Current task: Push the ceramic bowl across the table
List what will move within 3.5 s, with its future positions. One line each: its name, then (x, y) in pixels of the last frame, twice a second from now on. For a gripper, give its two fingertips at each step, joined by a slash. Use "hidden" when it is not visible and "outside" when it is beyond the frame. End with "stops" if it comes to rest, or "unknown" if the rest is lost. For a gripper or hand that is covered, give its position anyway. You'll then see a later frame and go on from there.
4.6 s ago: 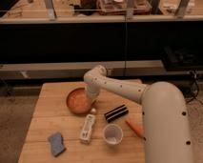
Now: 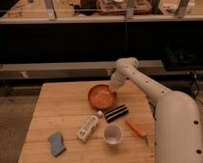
terracotta ceramic bowl: (102, 97) (103, 97) (103, 97) (103, 97) (107, 96) (114, 95) (121, 95) (122, 95)
robot's right gripper: (111, 90)/(110, 89) (111, 89)/(111, 88) (110, 90)/(110, 89) (111, 91)/(111, 90) (116, 91)/(115, 90) (123, 93)/(122, 92) (130, 96)/(129, 94) (128, 97)/(125, 90)

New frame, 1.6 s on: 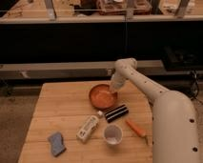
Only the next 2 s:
terracotta ceramic bowl: (103, 97) (108, 96) (115, 95) (121, 95) (122, 95)
robot's right gripper: (112, 91)/(111, 90) (117, 91)/(116, 90) (124, 94)/(124, 93) (131, 97)/(129, 93) (129, 98)/(125, 90)

